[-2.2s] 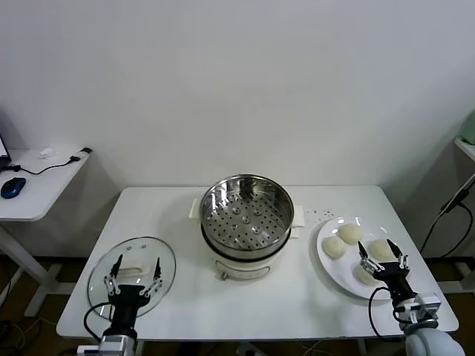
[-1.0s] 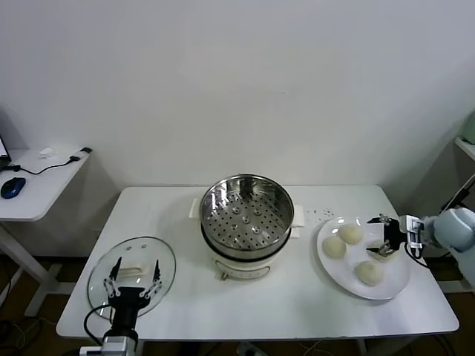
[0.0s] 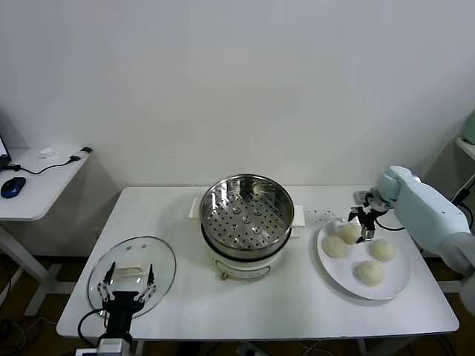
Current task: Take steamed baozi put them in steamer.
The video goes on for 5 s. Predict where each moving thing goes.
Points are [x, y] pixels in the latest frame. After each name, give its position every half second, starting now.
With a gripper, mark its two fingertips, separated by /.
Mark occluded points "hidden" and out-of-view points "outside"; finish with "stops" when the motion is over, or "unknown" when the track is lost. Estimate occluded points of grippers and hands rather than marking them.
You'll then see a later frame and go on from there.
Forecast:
white steamed bun: [350, 234] [350, 234] [350, 233] [332, 204] [302, 178] [256, 183] [248, 199] stops
robot's left gripper: [106, 277]/[142, 278] [107, 277]/[142, 279] [107, 278]/[142, 280] [110, 278]/[146, 280] [114, 278]/[149, 281] [116, 275]/[151, 280] [118, 276]/[152, 281] [116, 278]/[151, 283] [117, 277]/[152, 281] [115, 280]/[151, 285] [112, 283]/[148, 288]
robot's right gripper: [346, 231]/[353, 254] [345, 235]/[350, 251] [345, 233]/[350, 247] [328, 196]/[340, 209] [269, 173]/[286, 180] [235, 192]/[252, 195] [236, 206]/[253, 209] [234, 200]/[259, 204] [249, 173]/[273, 184] [308, 188]/[319, 213] [333, 227]/[340, 252]

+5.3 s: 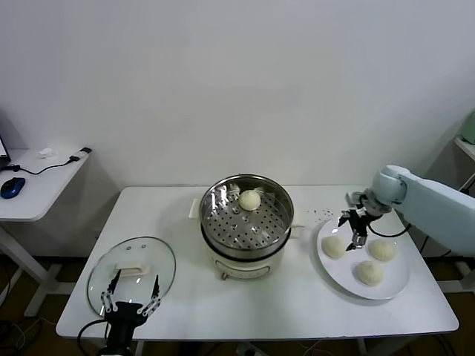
white steamed bun: [334, 247] [334, 247] [335, 245] [329, 215] [295, 179] [248, 184] [226, 205] [223, 218] stops
robot's left gripper: [112, 285]/[147, 289] [112, 286]/[148, 290] [113, 287]/[148, 292] [117, 287]/[153, 292] [125, 286]/[160, 292] [125, 286]/[160, 292] [124, 286]/[158, 292] [122, 286]/[157, 292] [123, 284]/[158, 290] stops
robot's right gripper: [334, 239]/[340, 263] [329, 246]/[333, 269] [331, 247]/[333, 264] [326, 216]/[327, 232] [278, 173]/[279, 189] [231, 185]/[232, 201] [221, 212]/[222, 228] [219, 214]/[221, 237] [244, 196]/[247, 221] [307, 202]/[314, 228] [351, 245]/[359, 273]

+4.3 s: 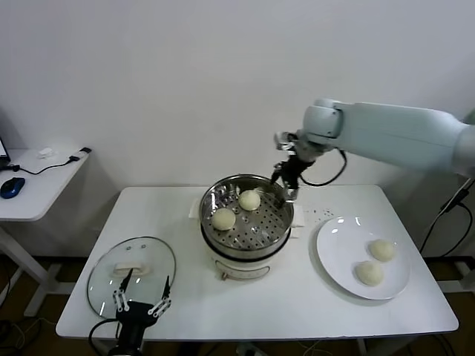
white steamed bun: [369, 273] [369, 273] [369, 273] [369, 273] [369, 273] [367, 269] [346, 221] [296, 193] [264, 208] [252, 233] [250, 238]
robot's left gripper: [124, 284]/[158, 290] [121, 282]/[157, 287] [122, 283]/[157, 288] [120, 286]/[156, 290] [123, 285]/[158, 290] [125, 286]/[159, 291] [124, 288]/[159, 293] [120, 291]/[155, 296] [114, 292]/[149, 296] stops
robot's right gripper: [282, 194]/[288, 220] [337, 226]/[345, 253] [366, 260]/[374, 288] [364, 267]/[373, 295] [363, 272]/[369, 293] [362, 270]/[367, 288] [333, 211]/[347, 226] [267, 187]/[287, 193] [237, 227]/[257, 228] [233, 246]/[254, 246] [228, 237]/[257, 239]

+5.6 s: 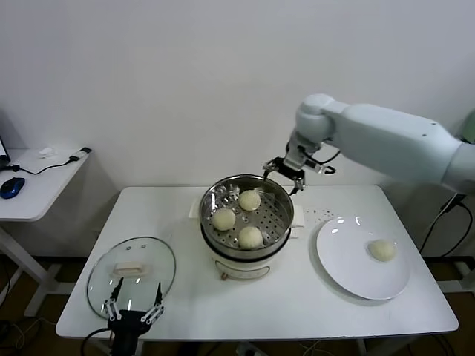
white steamed bun: [381, 250] [381, 250] [381, 250] [381, 250] [381, 249] [381, 248] [379, 238] [333, 218] [286, 197] [267, 205] [266, 216]
robot's left gripper: [115, 293]/[150, 297] [115, 292]/[151, 296] [115, 294]/[151, 298] [114, 296]/[150, 300] [114, 296]/[149, 300] [113, 297]/[149, 301] [116, 296]/[151, 300] [124, 291]/[159, 296] stops
robot's right gripper: [269, 183]/[291, 202] [338, 204]/[346, 230] [376, 236]/[384, 261] [378, 244]/[385, 268] [374, 248]/[380, 269] [375, 251]/[380, 267] [370, 236]/[374, 251] [324, 180]/[326, 195] [271, 180]/[272, 195] [260, 209]/[262, 224] [262, 215]/[264, 235]

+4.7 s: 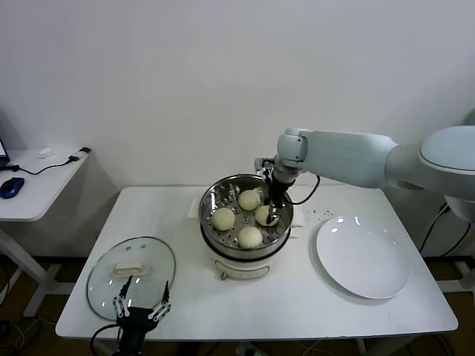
glass lid with white handle: [131, 277] [131, 277] [131, 277] [131, 277] [131, 277] [131, 277] [131, 277] [131, 277] [131, 277] [130, 277] [121, 271]
robot's left gripper: [123, 290]/[158, 295] [122, 291]/[157, 296] [119, 289]/[154, 294] [114, 284]/[150, 289] [110, 281]/[146, 287] [102, 277]/[133, 290] [112, 275]/[124, 294] [115, 266]/[122, 284] [115, 258]/[121, 274] [118, 263]/[121, 269] [110, 258]/[111, 259]
robot's right gripper: [262, 216]/[264, 232] [262, 212]/[265, 235] [271, 193]/[272, 217] [291, 182]/[284, 207] [305, 190]/[289, 211] [333, 204]/[310, 218] [355, 230]/[330, 239] [358, 242]/[332, 250] [359, 248]/[333, 256] [360, 254]/[334, 262] [367, 254]/[340, 262]

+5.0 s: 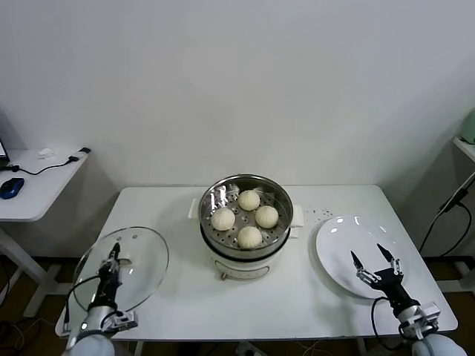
glass lid with white handle: [121, 271] [115, 243] [160, 219] [211, 209] [238, 208] [244, 210] stops
robot's left gripper: [110, 258]/[111, 259] [98, 228]/[99, 229] [145, 198]/[146, 200] [200, 188]/[200, 190] [228, 188]/[228, 190] [235, 193]/[235, 195] [237, 194]/[237, 196] [238, 194]/[238, 196] [238, 193]/[238, 201] [231, 188]/[232, 209] [200, 192]/[210, 214]
robot's right gripper: [367, 254]/[340, 262] [368, 250]/[342, 257] [366, 244]/[340, 252] [371, 245]/[345, 252] [374, 246]/[348, 253] [374, 247]/[348, 254] [374, 248]/[348, 255] [374, 249]/[348, 256] [376, 248]/[350, 256] stops

